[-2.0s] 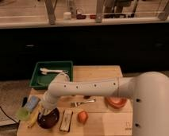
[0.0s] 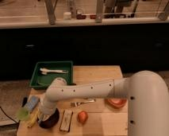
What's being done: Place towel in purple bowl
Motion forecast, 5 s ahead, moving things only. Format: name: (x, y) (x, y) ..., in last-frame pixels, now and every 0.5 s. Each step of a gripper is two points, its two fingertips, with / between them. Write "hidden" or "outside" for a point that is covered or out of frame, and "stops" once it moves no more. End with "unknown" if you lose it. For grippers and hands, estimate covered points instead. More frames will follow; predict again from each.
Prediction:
blue-gray towel: (42, 118) (44, 120) (46, 122) (46, 123) (47, 123) stops
white paper cup: (46, 100) (46, 100) (46, 100) (44, 100) (42, 100) stops
robot's right gripper: (42, 123)/(36, 119) (50, 126)/(34, 117) (53, 128)/(34, 117) (52, 128)/(33, 117) (53, 127)/(35, 116) (55, 126)/(37, 114) (56, 125)/(38, 113) stops

